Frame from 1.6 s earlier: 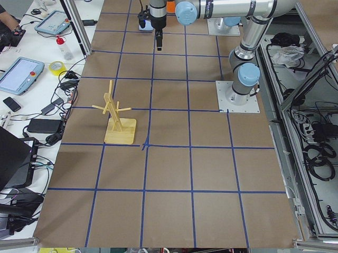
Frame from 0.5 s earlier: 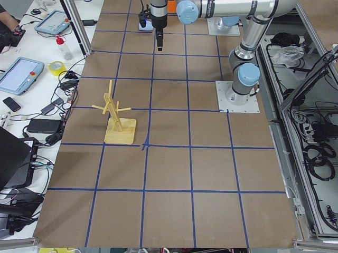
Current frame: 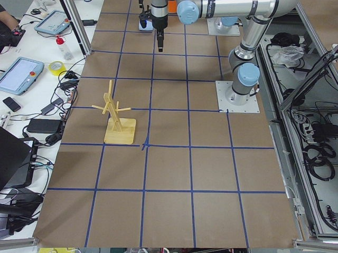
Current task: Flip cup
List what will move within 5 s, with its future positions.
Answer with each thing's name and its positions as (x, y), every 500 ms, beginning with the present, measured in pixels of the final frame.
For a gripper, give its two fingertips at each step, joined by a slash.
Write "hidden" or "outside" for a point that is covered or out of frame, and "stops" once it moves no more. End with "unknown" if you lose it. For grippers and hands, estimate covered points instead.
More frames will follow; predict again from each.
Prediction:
light blue cup: (146, 24) (146, 24) (146, 24) (146, 24) (146, 24) (146, 24) (146, 24) (147, 25) (147, 32) (148, 41) (149, 50)
left gripper: (142, 9)/(142, 5) (143, 14)/(143, 10) (143, 19)/(143, 15) (144, 23)/(144, 19) (144, 25)/(144, 21) (144, 26)/(144, 22) (145, 26)/(145, 22) (145, 27)/(145, 23) (146, 31)/(146, 30) (147, 38)/(148, 41) (148, 45)/(149, 51)

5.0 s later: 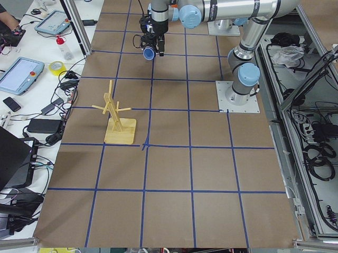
light blue cup: (149, 51) (150, 53) (151, 54) (152, 55) (151, 58) stops
left gripper: (148, 46)/(149, 52) (150, 47)/(151, 54) (151, 49)/(152, 55) (152, 50)/(153, 56) (149, 43)/(150, 51) (152, 26)/(153, 32) (154, 13)/(155, 17) outside outside outside outside
right gripper: (162, 56)/(162, 52) (162, 56)/(162, 52) (162, 56)/(162, 52) (162, 56)/(162, 52) (162, 56)/(162, 52) (155, 58)/(155, 54) (150, 60)/(150, 56) (148, 62)/(148, 57) (147, 63)/(147, 58) (150, 63)/(150, 59) (148, 60)/(148, 57)

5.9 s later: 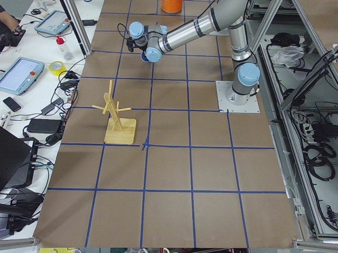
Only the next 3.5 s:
light blue cup: (146, 54) (138, 60) (130, 67) (127, 81) (127, 82) stops
right gripper: (145, 56)/(145, 54) (137, 58)/(137, 56) (130, 62)/(130, 60) (127, 76)/(127, 74) (130, 70)/(130, 67) (133, 64)/(133, 60) (143, 54)/(142, 50) (153, 47)/(153, 43)

